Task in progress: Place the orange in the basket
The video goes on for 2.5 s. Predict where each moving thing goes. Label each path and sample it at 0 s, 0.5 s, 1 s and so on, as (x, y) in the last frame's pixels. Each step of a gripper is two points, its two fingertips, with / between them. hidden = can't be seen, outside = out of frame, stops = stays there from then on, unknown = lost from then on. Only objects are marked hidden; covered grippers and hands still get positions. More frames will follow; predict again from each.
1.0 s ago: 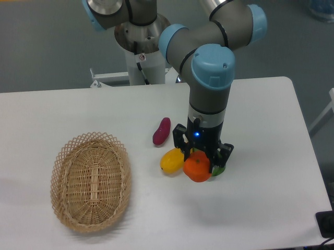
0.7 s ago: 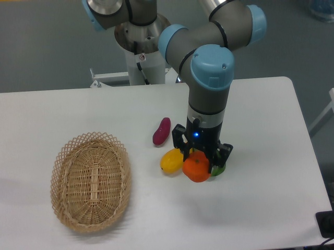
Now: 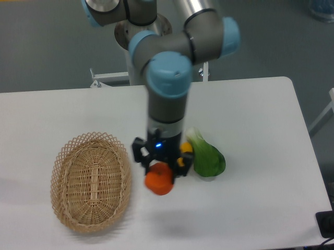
orange: (160, 179) (96, 193) (84, 192) stops
gripper: (176, 178)/(153, 172) (107, 196)/(88, 187) (95, 193)/(77, 184) (96, 194)/(77, 184) (98, 196)/(72, 182) (122, 197)/(94, 185)

